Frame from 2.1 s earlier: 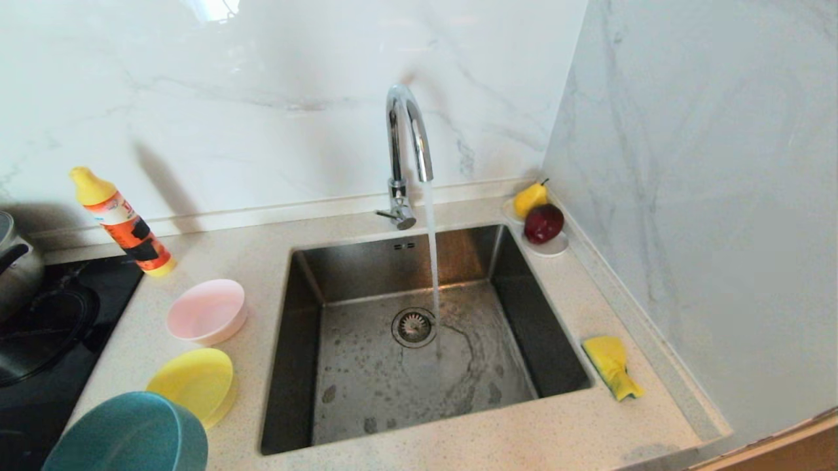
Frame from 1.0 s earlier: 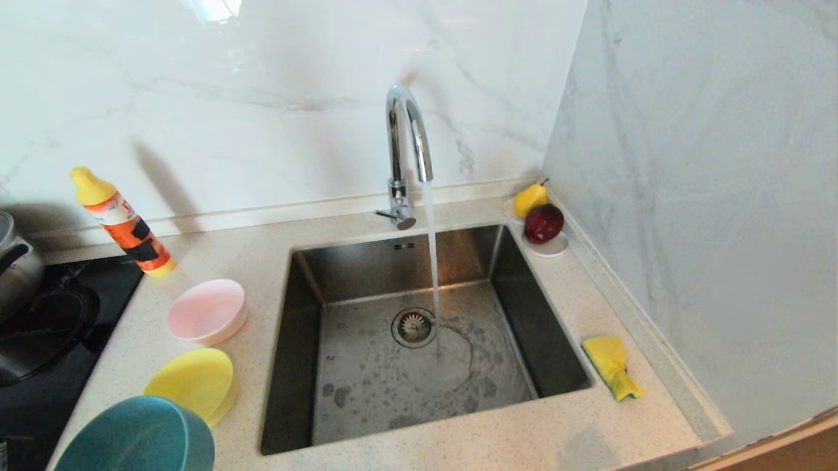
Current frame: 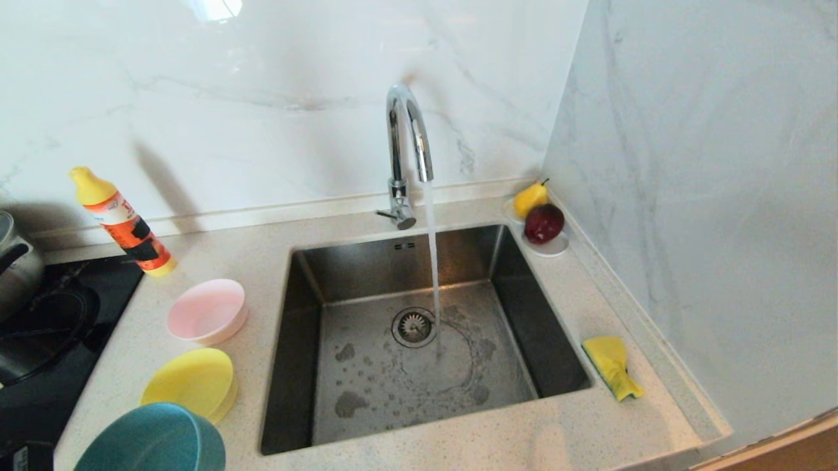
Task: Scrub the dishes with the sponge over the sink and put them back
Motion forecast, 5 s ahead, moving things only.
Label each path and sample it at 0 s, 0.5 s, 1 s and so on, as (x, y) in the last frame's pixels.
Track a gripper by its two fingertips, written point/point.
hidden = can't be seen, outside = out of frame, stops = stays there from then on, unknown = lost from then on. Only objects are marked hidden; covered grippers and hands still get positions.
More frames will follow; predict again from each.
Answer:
blue bowl: (148, 464) (155, 463) (160, 466) (167, 467) stops
robot's right gripper: outside (822, 412)/(823, 411) (778, 368)/(779, 367) (714, 330)/(715, 329) (678, 345)/(679, 344) (656, 367)/(658, 366) (626, 402)/(669, 388) (615, 425)/(672, 405) (597, 432)/(658, 411) stops

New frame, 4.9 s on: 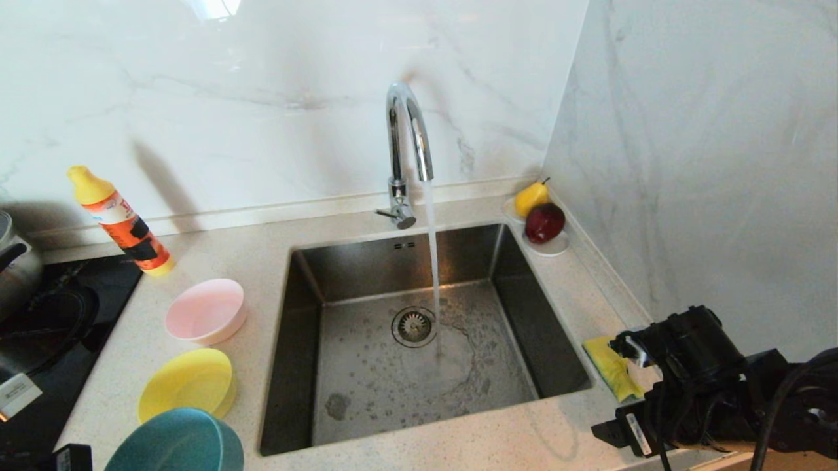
blue bowl: (173, 464) (172, 463) (172, 464) (172, 464) (172, 464) (170, 462) (172, 456) (180, 446) (189, 436) (206, 371) (211, 314)
yellow and green sponge: (611, 366) (611, 366) (611, 366) (611, 366) (611, 366) (615, 369) (622, 372) (624, 374) (626, 375) (582, 378) (496, 376)
robot's left gripper: outside outside outside outside outside outside outside outside (141, 461)/(142, 461) (162, 363)/(163, 363) (160, 306)/(161, 306)
robot's right gripper: (592, 434)/(652, 415) (592, 427)/(651, 408) (586, 413)/(643, 395) (584, 398)/(641, 383) (586, 395)/(636, 381) (609, 385)/(616, 383) (624, 385)/(626, 384) (631, 394)/(632, 394) (620, 398)/(622, 397) (577, 404)/(578, 403) (486, 407)/(488, 405)

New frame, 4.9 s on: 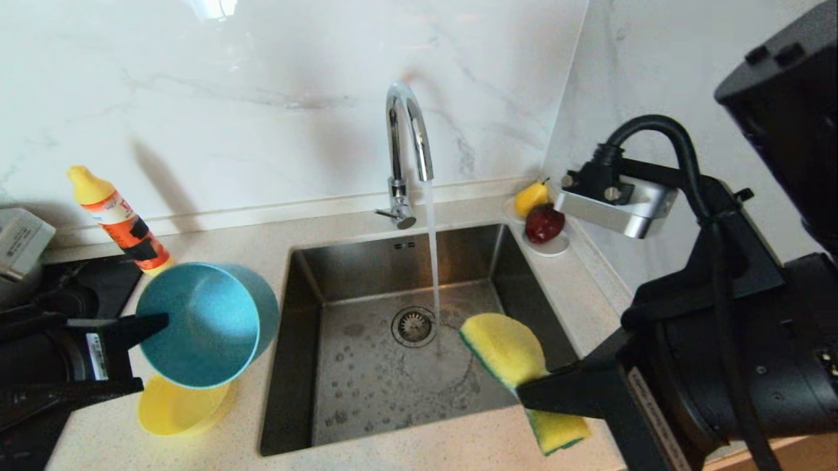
blue bowl: (207, 324) (224, 288) (281, 288) (324, 284) (357, 279) (366, 275) (374, 271) (381, 268) (379, 266) (379, 263) (378, 258)
yellow and green sponge: (524, 382) (426, 363) (395, 369) (391, 372) (403, 336) (403, 328) (403, 320) (404, 310) (409, 290) (404, 289) (397, 292)
robot's left gripper: (162, 318)/(163, 318) (176, 271)/(177, 272) (236, 265)/(237, 265) (278, 261)/(279, 262) (312, 258)/(313, 259) (328, 269)/(329, 270) (333, 252)/(334, 253) (338, 245)/(339, 245) (337, 246)/(338, 247) (336, 244)/(337, 244) (333, 240)/(334, 240)
robot's right gripper: (517, 411)/(519, 409) (411, 401)/(414, 399) (381, 405)/(384, 404) (378, 408)/(380, 407) (385, 364)/(388, 363) (378, 332)/(381, 331) (383, 336)/(386, 336) (377, 337)/(380, 336) (401, 305)/(403, 305) (389, 304)/(391, 304) (366, 317)/(368, 317)

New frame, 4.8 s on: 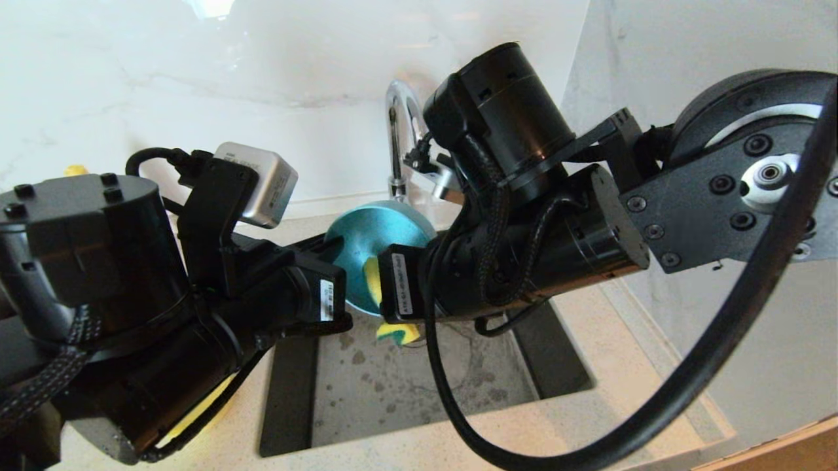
blue bowl: (380, 259) (377, 257) (374, 255) (373, 266) (370, 276) (367, 277) (366, 273) (365, 268) (366, 267) (367, 273) (365, 286)
yellow and green sponge: (394, 300) (401, 281) (408, 263) (404, 253) (400, 257) (392, 286) (385, 304) (380, 313) (398, 275) (404, 256) (418, 238)
robot's left gripper: (335, 240)/(336, 240) (331, 238)/(332, 239) (329, 240)/(331, 240) (328, 246)/(329, 247) (324, 253)/(325, 253) (320, 249)/(321, 250) (320, 248)/(321, 249) (317, 240)/(319, 240) (318, 245)/(319, 245) (321, 249)/(322, 249) (323, 259)/(324, 259)
robot's right gripper: (374, 320)/(376, 320) (374, 307)/(376, 307) (398, 279)/(400, 279) (392, 258)/(394, 258) (386, 263)/(387, 263) (377, 301)/(379, 301) (349, 332)/(351, 332) (355, 343)/(357, 342) (388, 290)/(390, 291) (387, 266)/(389, 267) (397, 258)/(399, 259)

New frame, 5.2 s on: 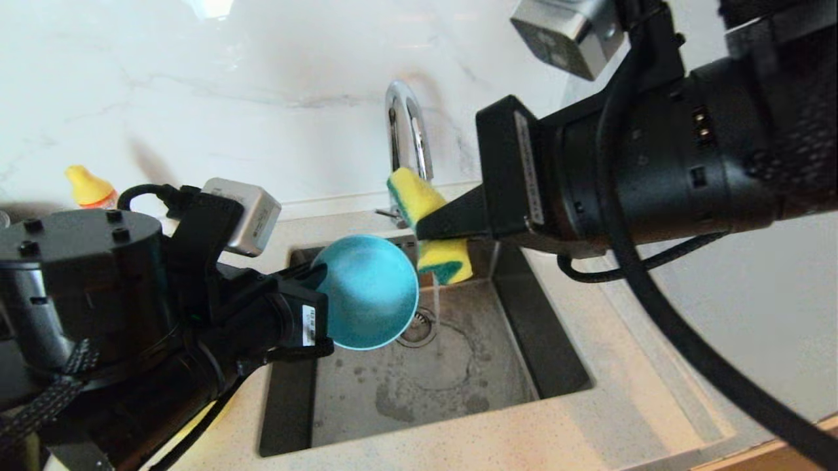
blue bowl: (363, 292) (345, 344) (381, 336) (406, 299) (418, 286) (426, 279) (426, 282) (411, 282) (366, 216) (320, 150) (288, 87)
yellow and green sponge: (429, 226) (516, 231) (545, 249) (552, 260) (555, 261) (557, 266) stops
robot's left gripper: (318, 268)/(319, 268) (301, 331)/(302, 331) (340, 344)/(341, 344) (368, 303)/(369, 302) (383, 292)/(384, 292) (393, 284)/(393, 284) (395, 287)/(395, 287) (378, 291)/(379, 290) (320, 250)/(321, 249) (265, 155)/(266, 154) (237, 81)/(238, 81)
robot's right gripper: (409, 244)/(411, 245) (498, 248)/(500, 248) (533, 267)/(535, 267) (536, 281)/(537, 281) (538, 279)/(540, 279) (540, 287)/(542, 287) (543, 292)/(545, 292) (546, 291)/(548, 291) (538, 280)/(539, 280) (543, 290)/(544, 291) (541, 289)/(542, 290)

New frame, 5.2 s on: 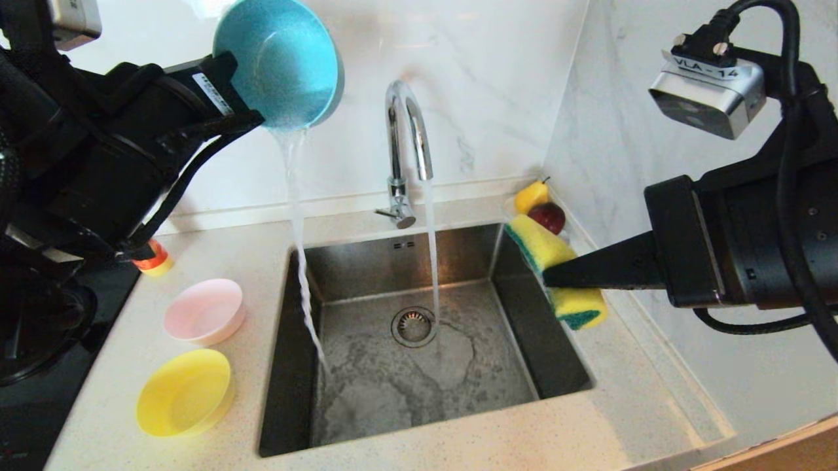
blue bowl: (278, 63) (257, 19) (233, 0) (218, 6) (274, 105) (191, 207) (89, 264) (42, 295) (25, 315) (8, 335) (3, 324)
yellow and green sponge: (557, 272) (558, 271) (554, 272) (554, 272) (555, 270) (566, 265) (577, 264) (584, 266) (588, 268) (592, 270) (592, 275)
robot's left gripper: (228, 64)/(229, 63) (197, 10)/(198, 10) outside outside (224, 100)/(225, 100) (152, 203)/(153, 202) (19, 282)/(20, 282) outside outside outside outside
robot's right gripper: (542, 289)/(543, 289) (543, 289)/(544, 289) (540, 290)/(542, 290) (540, 289)/(541, 290) (540, 287)/(542, 287) (549, 281)/(551, 282) (563, 279)/(565, 279) (575, 287)/(576, 287) stops

